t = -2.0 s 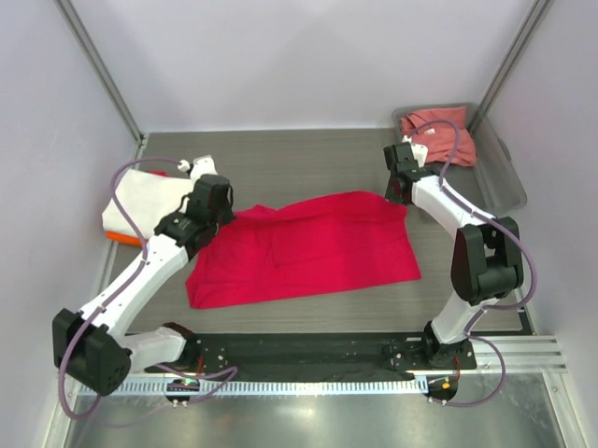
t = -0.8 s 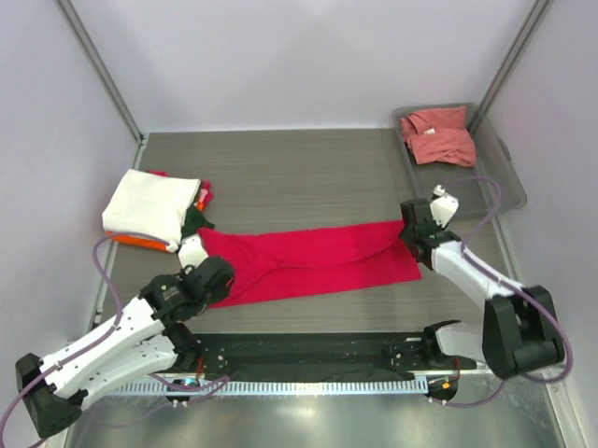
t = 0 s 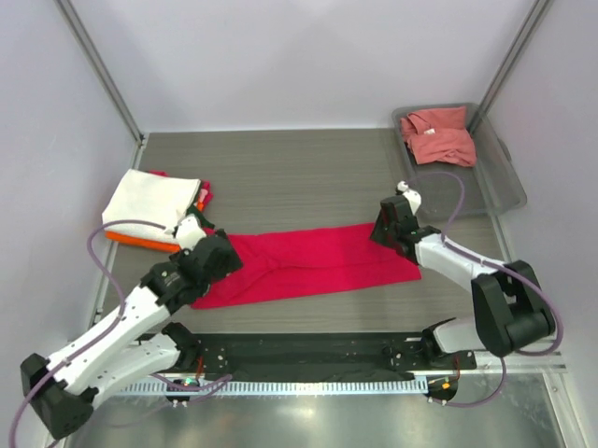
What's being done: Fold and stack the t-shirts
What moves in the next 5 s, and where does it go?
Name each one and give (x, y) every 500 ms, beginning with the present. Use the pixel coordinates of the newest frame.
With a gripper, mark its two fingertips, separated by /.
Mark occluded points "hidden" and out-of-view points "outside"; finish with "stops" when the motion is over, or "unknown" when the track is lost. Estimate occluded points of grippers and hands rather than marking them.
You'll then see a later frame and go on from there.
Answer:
red t-shirt: (305, 264) (305, 264) (307, 258) (311, 249) (313, 245) (313, 246) (311, 247) (306, 247) stops
robot's left gripper: (206, 271)/(235, 256) (208, 258)/(230, 244) (203, 267)/(220, 253) (215, 238)/(229, 227) (214, 229)/(231, 219) (224, 233)/(232, 229) (221, 234)/(227, 231) stops
robot's right gripper: (373, 233)/(382, 236) (369, 231)/(375, 233) (377, 226)/(382, 228) (399, 221)/(405, 224) (328, 212)/(339, 213) (277, 237)/(285, 235) (271, 242)/(275, 241) (291, 271)/(296, 269) (264, 238)/(276, 234) (244, 247)/(251, 245) (249, 279)/(255, 276)

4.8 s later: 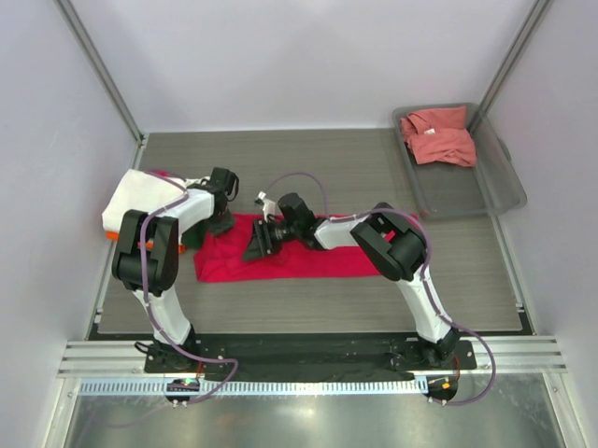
red t-shirt: (306, 247) (305, 248) (305, 248) (305, 248) (302, 240) (302, 235) (301, 236) (300, 237) (302, 234) (306, 229) (309, 225)
robot's left gripper: (218, 235)/(224, 232) (217, 235)/(223, 232) (224, 231)/(241, 223) (226, 270)/(244, 260) (234, 250)/(250, 240) (272, 190)/(287, 183) (274, 174)/(293, 164) (256, 160)/(280, 148) (253, 195)/(276, 186) (261, 168)/(279, 161) (261, 180)/(277, 172)
robot's right gripper: (242, 262)/(249, 259) (267, 289)/(273, 284) (316, 254)/(326, 252) (391, 252)/(391, 252) (388, 256)/(388, 256) (300, 285)/(300, 285) (302, 242)/(306, 243) (335, 205)/(346, 209) (319, 177)/(328, 181) (338, 163)/(342, 166) (338, 164)/(350, 171)

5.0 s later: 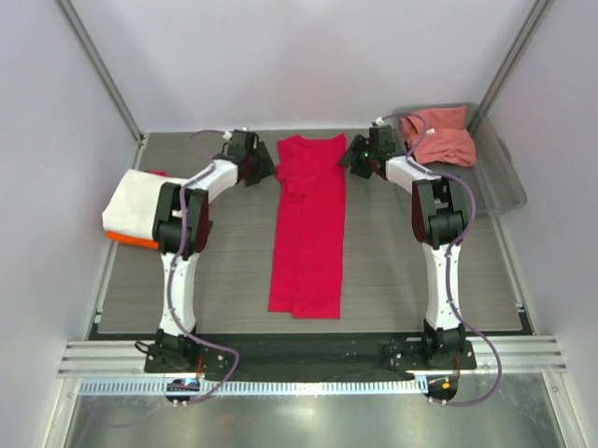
red t-shirt: (309, 225) (309, 225) (309, 225) (309, 225) (309, 225) (309, 225) (309, 228) (310, 210) (311, 198) (310, 195) (309, 193)
robot's left gripper: (261, 180)/(277, 172) (251, 236)/(271, 226) (254, 289)/(273, 283) (272, 299)/(286, 295) (271, 302)/(283, 299) (273, 304)/(282, 301) (276, 308)/(276, 308) (283, 292)/(283, 292) (284, 223)/(284, 223) (288, 196)/(288, 196) (282, 195)/(283, 194)
robot's right gripper: (338, 164)/(350, 171) (342, 236)/(354, 239) (339, 302)/(351, 305) (337, 312)/(337, 312) (340, 312)/(340, 312) (343, 312)/(343, 312) (347, 310)/(347, 310) (344, 275)/(344, 275) (353, 215)/(353, 215) (344, 195)/(344, 195) (340, 186)/(344, 187)

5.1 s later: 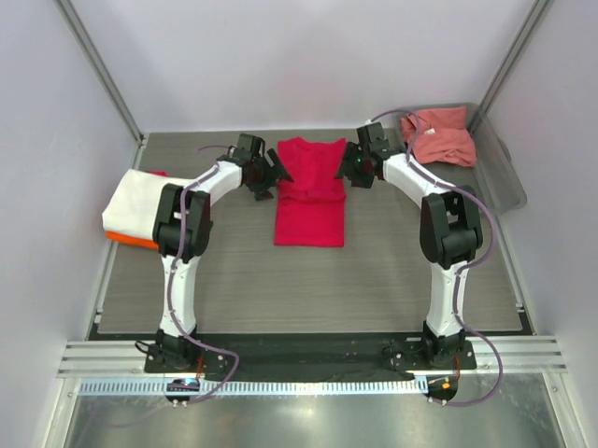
red t-shirt: (309, 193) (309, 193) (309, 193) (309, 193) (310, 196) (312, 212) (315, 227) (315, 231) (315, 226) (317, 220) (317, 213)
robot's left gripper: (274, 195)/(293, 180) (256, 218)/(275, 205) (265, 241)/(281, 232) (270, 241)/(279, 235) (279, 239)/(279, 239) (276, 258)/(276, 258) (276, 270)/(276, 270) (274, 258)/(274, 258) (282, 238)/(282, 238) (288, 202)/(288, 202) (278, 196)/(292, 183)
robot's right gripper: (335, 178)/(352, 184) (347, 216)/(361, 221) (339, 237)/(348, 240) (341, 240)/(341, 240) (340, 239)/(340, 239) (346, 256)/(346, 256) (354, 266)/(354, 266) (358, 252)/(358, 252) (359, 240)/(359, 240) (363, 206)/(363, 206) (347, 181)/(361, 188)

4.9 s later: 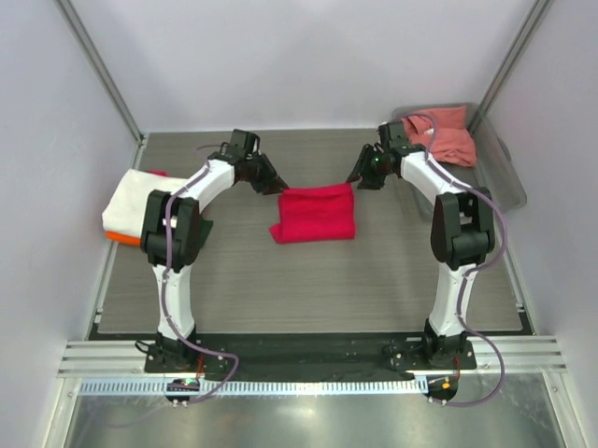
red t-shirt: (317, 214) (316, 211) (316, 210) (316, 210) (316, 210) (316, 210) (316, 210) (316, 210) (316, 210) (314, 207) (296, 211)
stack of folded t-shirts: (155, 210) (155, 210) (155, 210) (155, 210) (155, 210) (182, 207) (195, 206) stops
robot's left gripper: (284, 191)/(288, 186) (266, 208)/(287, 192) (213, 206)/(240, 198) (197, 213)/(213, 215) (198, 211)/(199, 211) (213, 210)/(214, 210) (233, 207)/(252, 207) (259, 202)/(284, 194) (276, 209)/(293, 201) (287, 203)/(288, 203) (273, 205)/(274, 205)
robot's right gripper: (349, 182)/(359, 187) (354, 189)/(371, 196) (345, 207)/(367, 217) (346, 198)/(365, 207) (346, 199)/(365, 208) (346, 200)/(365, 208) (343, 205)/(361, 214) (344, 197)/(355, 203) (345, 194)/(353, 198) (343, 196)/(344, 196) (332, 201)/(332, 201)

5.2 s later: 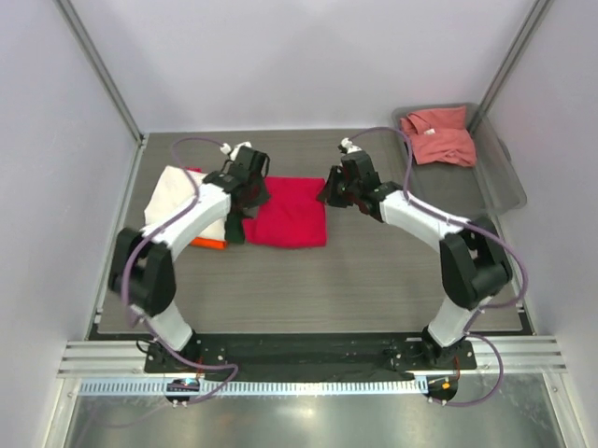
red t-shirt: (288, 213) (237, 207) (188, 213) (182, 208) (190, 203) (190, 203) (190, 203) (178, 204) (157, 205) (152, 208) (152, 208)
stack of folded t-shirts: (196, 207) (196, 207) (196, 207) (196, 207) (196, 207) (196, 207) (196, 207) (187, 209) (170, 212) (164, 214) (164, 214)
robot's left gripper: (263, 200)/(263, 200) (190, 198)/(190, 198) (146, 196)/(146, 196) (150, 184)/(150, 184) (150, 186)/(169, 174) (146, 151)/(175, 134) (248, 188)/(269, 184) (256, 213)/(273, 212) (217, 210)/(233, 204) (247, 218)/(277, 214) (255, 241)/(284, 244)
robot's right gripper: (321, 198)/(321, 198) (271, 199)/(272, 199) (224, 205)/(224, 205) (220, 195)/(220, 195) (234, 188)/(258, 187) (261, 189)/(285, 187) (338, 206)/(353, 209) (346, 209)/(361, 213) (350, 209)/(364, 212) (364, 198)/(393, 206) (366, 234)/(395, 238)

